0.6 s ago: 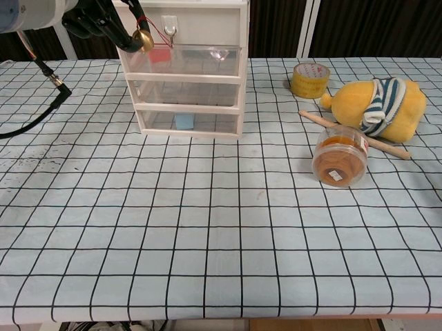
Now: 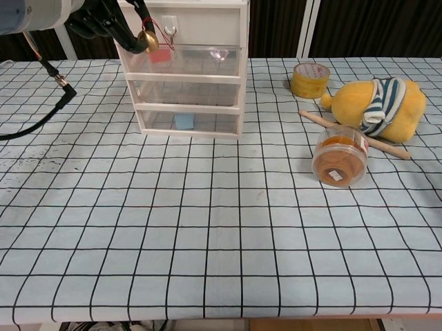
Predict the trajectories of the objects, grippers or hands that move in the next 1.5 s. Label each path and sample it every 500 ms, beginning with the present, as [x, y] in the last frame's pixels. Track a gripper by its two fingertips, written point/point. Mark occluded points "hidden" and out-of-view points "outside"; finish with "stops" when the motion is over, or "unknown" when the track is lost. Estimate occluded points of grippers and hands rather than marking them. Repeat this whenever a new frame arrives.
brass bell with red cord: [148, 41] [148, 41] [142, 43] [152, 81]
black robot gripper: [144, 46]/[151, 34] [144, 46]/[151, 34] [139, 48]/[145, 36] [132, 66]/[137, 46]

